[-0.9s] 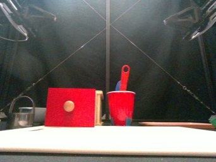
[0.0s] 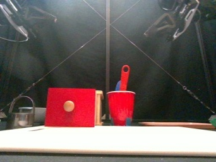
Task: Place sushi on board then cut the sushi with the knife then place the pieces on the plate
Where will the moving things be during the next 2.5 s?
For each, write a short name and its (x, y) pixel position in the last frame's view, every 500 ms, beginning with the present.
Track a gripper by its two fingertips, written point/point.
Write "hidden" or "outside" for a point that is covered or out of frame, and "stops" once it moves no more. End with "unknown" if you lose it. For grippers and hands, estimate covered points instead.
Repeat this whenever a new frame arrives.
left gripper: (55, 21)/(35, 37) (55, 25)/(34, 41) (53, 32)/(32, 45) (53, 43)/(31, 52) (54, 46)/(30, 54) (53, 48)/(29, 56)
right gripper: (145, 34)/(168, 41) (117, 51)/(123, 53) (92, 68)/(95, 70) (78, 81)/(81, 82) (75, 87)/(78, 90) (72, 90)/(75, 93)

